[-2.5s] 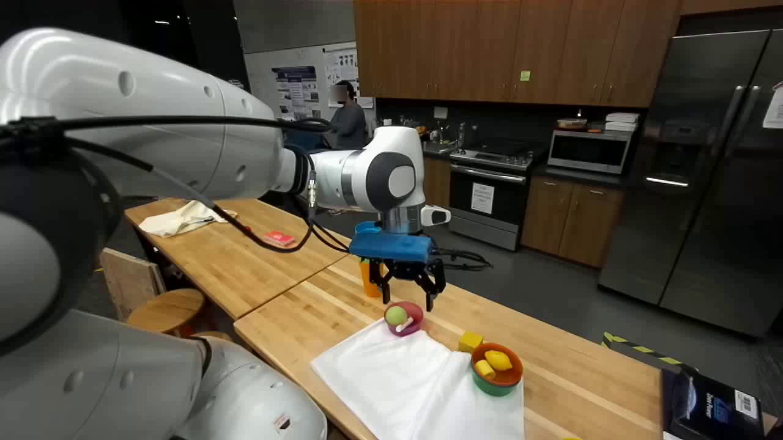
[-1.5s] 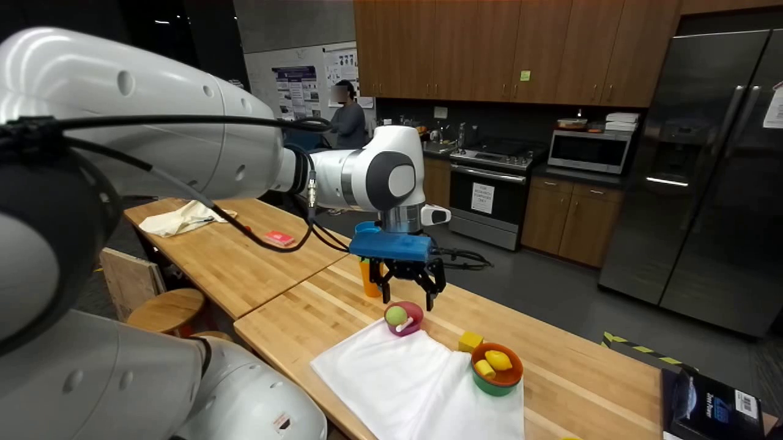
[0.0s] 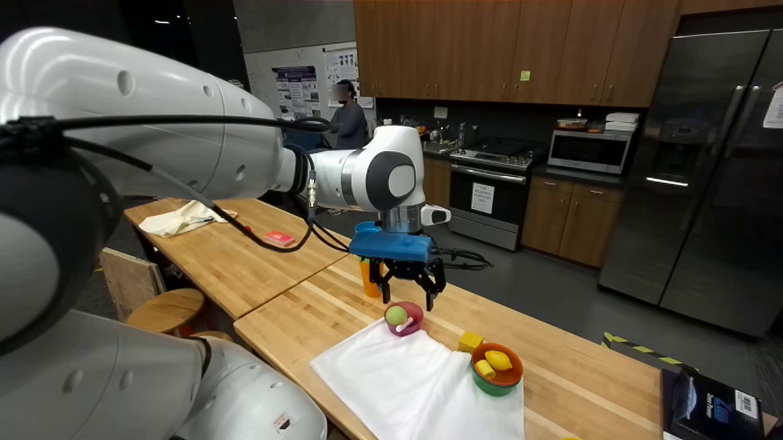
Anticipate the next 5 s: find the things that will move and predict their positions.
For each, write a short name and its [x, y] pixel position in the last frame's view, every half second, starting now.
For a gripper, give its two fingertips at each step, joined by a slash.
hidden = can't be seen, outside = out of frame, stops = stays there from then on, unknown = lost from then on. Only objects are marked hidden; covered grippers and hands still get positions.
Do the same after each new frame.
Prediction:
gripper: [429, 310]/[389, 304] [429, 310]/[389, 304] [429, 310]/[389, 304] [432, 293]/[392, 292] [427, 269]/[387, 275] [424, 271]/[384, 278] [389, 267]/[353, 272] [382, 244]/[350, 243] [382, 243]/[350, 241] [381, 243]/[350, 241] [385, 241]/[357, 236]

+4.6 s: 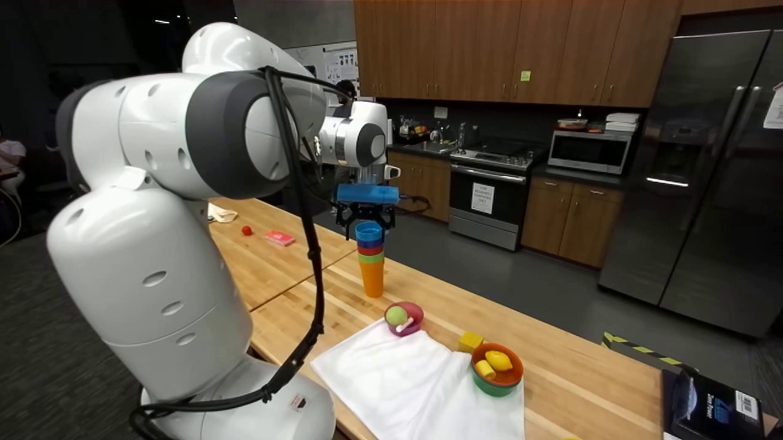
gripper: [381, 243]/[350, 241] [388, 242]/[361, 236] [392, 244]/[367, 238] [392, 244]/[367, 238] [381, 247]/[355, 238] [376, 240]/[360, 225] [380, 236]/[371, 219] [380, 240]/[372, 224] [377, 243]/[371, 235] stops

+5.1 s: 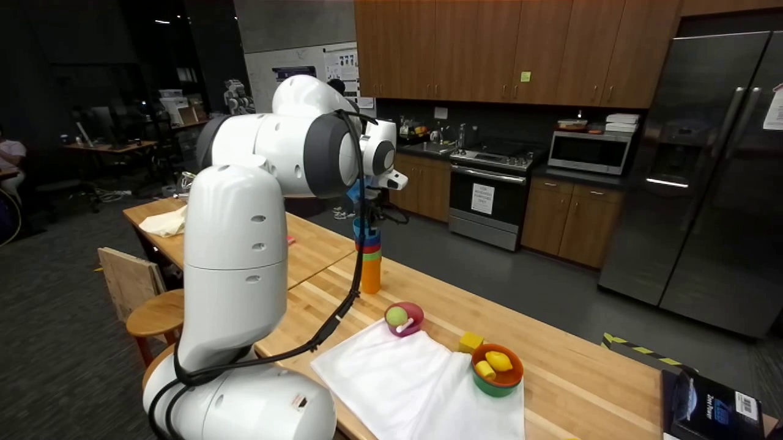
light blue cup: [367, 240] [367, 229] [371, 208] [378, 196] [400, 213] [420, 233] [436, 254] [447, 276] [449, 297] [446, 311] [440, 320]
gripper: [372, 236]/[371, 235] [371, 227]/[370, 226] [375, 207]/[374, 206] [380, 195]/[379, 194] [403, 209]/[403, 208] [417, 233]/[417, 232] [432, 255]/[432, 254] [445, 278]/[445, 277] [447, 295]/[448, 294] [437, 311]/[437, 310] [432, 318]/[435, 312]

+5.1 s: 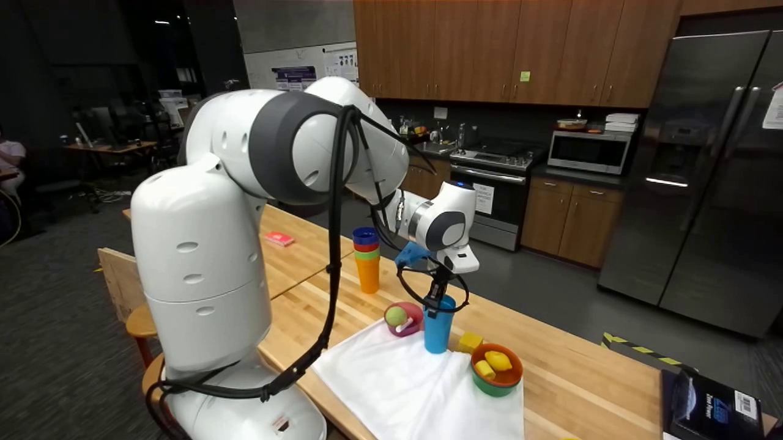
gripper: [432, 318]/[435, 312] [431, 319]/[435, 311] [416, 308]/[422, 293] [399, 282]/[404, 267] [393, 270]/[395, 257] [393, 264]/[389, 250] [386, 255]/[375, 244] [386, 256]/[375, 244] [391, 251]/[376, 242] [391, 236]/[372, 230] [394, 232]/[374, 225]

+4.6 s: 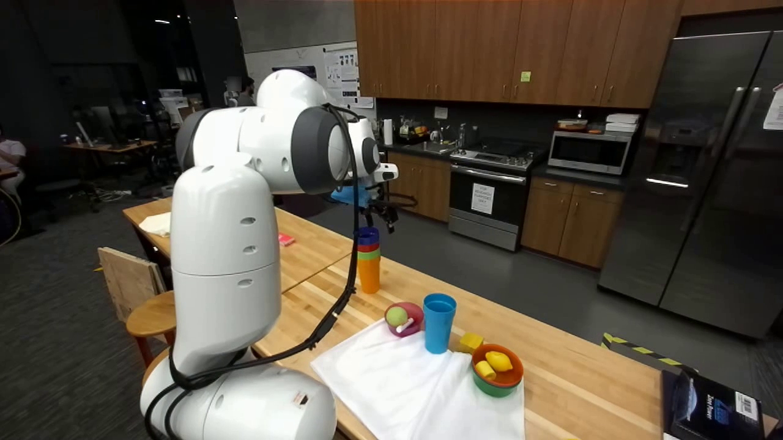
gripper: [391, 233]/[372, 227] [393, 235]/[373, 227] [386, 246]/[369, 237] [380, 245]/[374, 241] [377, 245]/[376, 244] [378, 246]/[373, 244] [379, 246]/[372, 243] [383, 247]/[366, 240] [384, 248]/[363, 243] [386, 247]/[365, 243] [385, 238]/[364, 233]

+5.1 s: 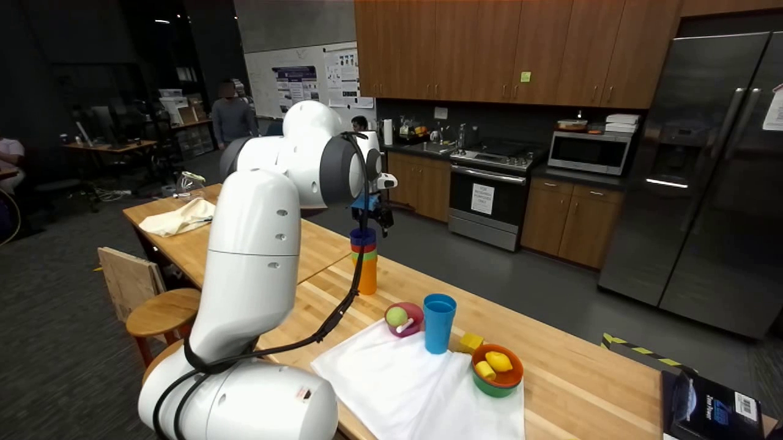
dark blue cup: [363, 249] [363, 249] [365, 248] [366, 247] [366, 245] [363, 241] [359, 231] [353, 204] [366, 192] [381, 215] [387, 250]
gripper: [384, 237]/[364, 232] [383, 236]/[363, 229] [385, 239]/[366, 232] [381, 242]/[374, 239] [376, 241]/[375, 240] [373, 239]/[372, 238] [369, 227]/[368, 226] [363, 198]/[363, 198] [373, 181]/[372, 180] [393, 206]/[393, 206] [395, 247]/[395, 247]

